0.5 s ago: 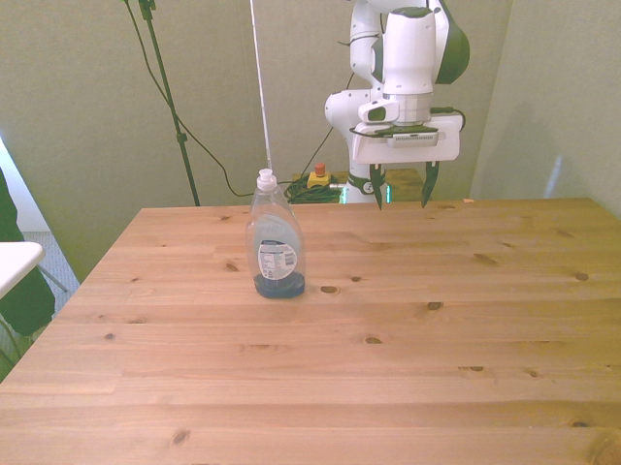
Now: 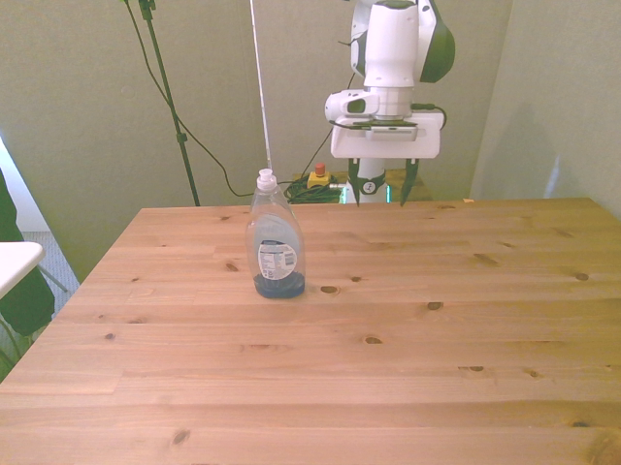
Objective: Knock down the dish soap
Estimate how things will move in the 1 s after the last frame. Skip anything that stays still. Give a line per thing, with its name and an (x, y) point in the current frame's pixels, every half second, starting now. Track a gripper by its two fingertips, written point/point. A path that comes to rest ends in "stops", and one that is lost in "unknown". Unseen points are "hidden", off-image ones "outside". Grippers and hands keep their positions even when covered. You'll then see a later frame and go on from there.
white robot gripper with black fingers: (358, 206)/(402, 206) (295, 202)/(330, 204) (273, 213)/(290, 214)

